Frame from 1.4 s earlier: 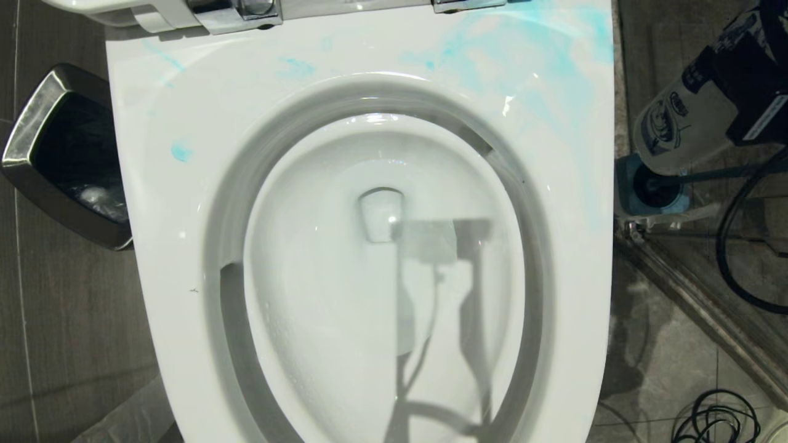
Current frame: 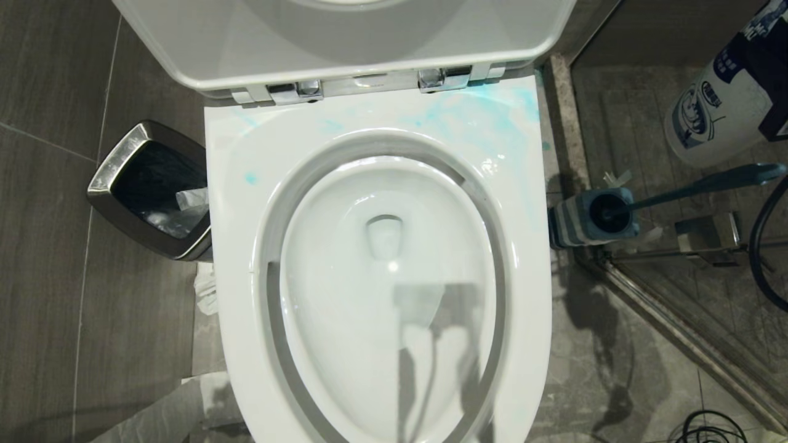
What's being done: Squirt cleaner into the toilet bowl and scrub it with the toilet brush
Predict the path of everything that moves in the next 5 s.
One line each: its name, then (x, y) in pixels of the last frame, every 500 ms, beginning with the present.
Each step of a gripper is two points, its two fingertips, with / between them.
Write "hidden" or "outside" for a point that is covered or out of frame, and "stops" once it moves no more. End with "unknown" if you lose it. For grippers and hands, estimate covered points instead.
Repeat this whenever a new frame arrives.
white cleaner bottle with orange cap: (741, 76) (718, 100) (696, 123) (634, 135) (563, 139) (536, 138) (507, 119) (474, 85) (465, 67) (493, 80) (524, 81)
blue-handled toilet brush: (680, 193) (656, 206) (633, 218) (621, 225) (621, 225) (621, 225) (621, 225) hidden (621, 225) stops
robot's right gripper: (761, 44)/outside (741, 74)/outside (667, 138)/(720, 114) (598, 169)/(641, 135) (529, 163)/(558, 121) (536, 161)/(544, 115) (512, 137)/(497, 98) (482, 99)/(455, 67) (456, 98)/(432, 58) (459, 125)/(433, 89) (492, 134)/(466, 97)

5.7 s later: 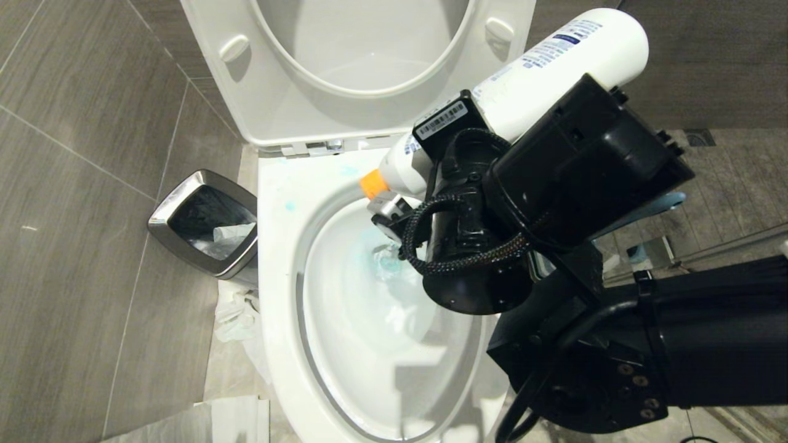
white cleaner bottle with orange cap: (517, 102) (535, 119) (580, 142) (589, 179) (589, 171) (604, 78) (608, 62) (595, 85) (586, 97) (596, 80) (604, 85)
robot's right gripper: (483, 138)/(463, 102) (490, 167)/(467, 131) (554, 189)/(544, 143) (534, 204)/(539, 152) (539, 196)/(541, 144) (603, 94)/(624, 21) (616, 96)/(636, 23) (571, 119)/(582, 54) (561, 130)/(563, 69) (582, 110)/(589, 42) (589, 109)/(596, 42)

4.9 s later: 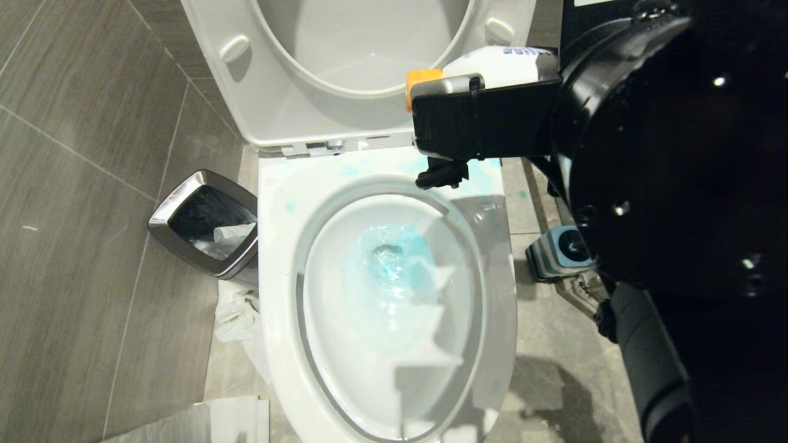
white cleaner bottle with orange cap: (606, 84) (590, 93) (574, 102) (568, 91) (579, 40) (581, 21) (626, 30) hidden (726, 37) (718, 55) (705, 84)
robot's right gripper: (585, 116)/(594, 51) (601, 45)/outside (608, 67)/(558, 37) (546, 109)/(519, 63) (582, 70)/(595, 2) (608, 40)/outside (619, 62)/outside outside outside (705, 80)/(719, 32) (636, 101)/(671, 93)

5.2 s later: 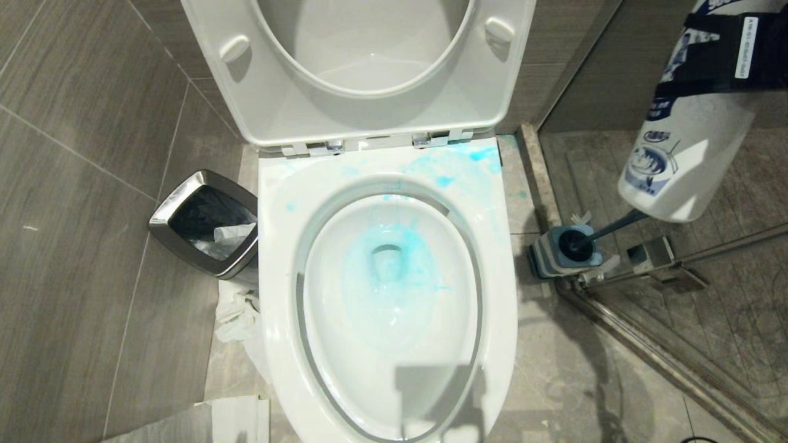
white cleaner bottle with orange cap: (699, 96) (710, 28) (654, 45) (611, 67) (593, 86) (574, 106) (556, 126) (549, 131) (543, 126) (548, 124) (550, 126)
blue-handled toilet brush: (621, 225) (621, 225) (621, 225) (621, 225) (621, 225) (622, 224) (632, 217) (657, 202) (687, 190) (709, 183) (709, 183)
robot's right gripper: (685, 76)/(730, 75) outside outside (600, 55)/(633, 51) (573, 94)/(602, 90) (558, 102)/(585, 99) (536, 127)/(561, 124) (526, 128)/(550, 125) (523, 125)/(547, 123) (527, 117)/(552, 115) (527, 118)/(550, 116)

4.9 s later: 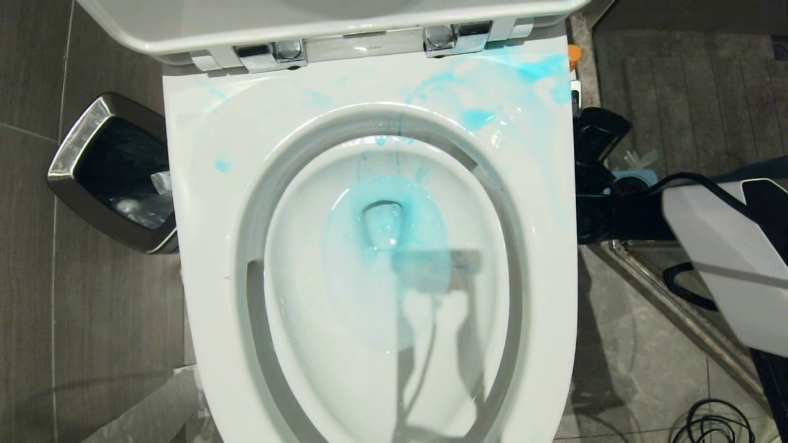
white cleaner bottle with orange cap: (550, 122) (549, 138) stops
blue-handled toilet brush: (709, 183) (709, 183) (709, 183) (709, 183) (709, 183) (709, 183) (709, 183) (709, 183) (709, 182) (708, 169) (707, 162)
robot's right gripper: (527, 115)/(551, 113) (518, 115)/(554, 111) (509, 116)/(557, 111) (514, 130)/(567, 122) (518, 167)/(557, 157) (587, 196)/(588, 196) (626, 223)/(655, 219) (688, 238)/(759, 234) (682, 183)/(756, 178) (674, 148)/(719, 140) (682, 157)/(694, 154)

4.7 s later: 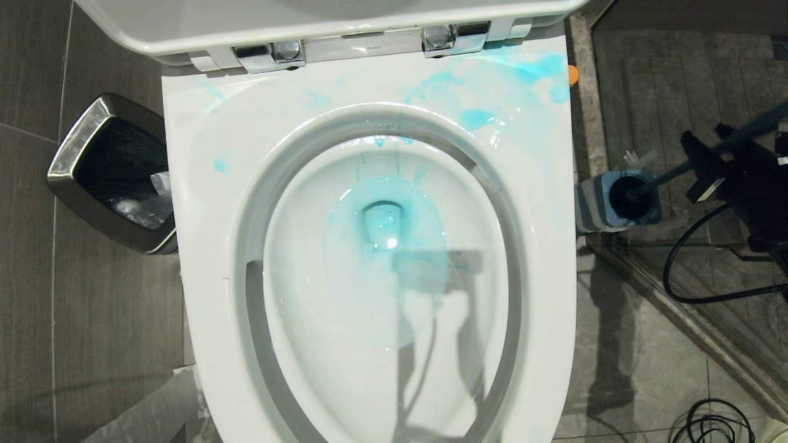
blue-handled toilet brush: (707, 156) (707, 168) (708, 174) (709, 180) (709, 183) (709, 183) (709, 176) (707, 161) (707, 156) (710, 151) (714, 146)
robot's right gripper: (679, 142)/(707, 136) (685, 180)/(696, 177) (732, 195)/(734, 194) (728, 226)/(729, 226) (695, 225)/(740, 221) (671, 210)/(737, 205) (665, 156)/(738, 146) (669, 135)/(720, 124) (690, 139)/(703, 136) (709, 132)/(724, 129) (747, 90)/(762, 88)

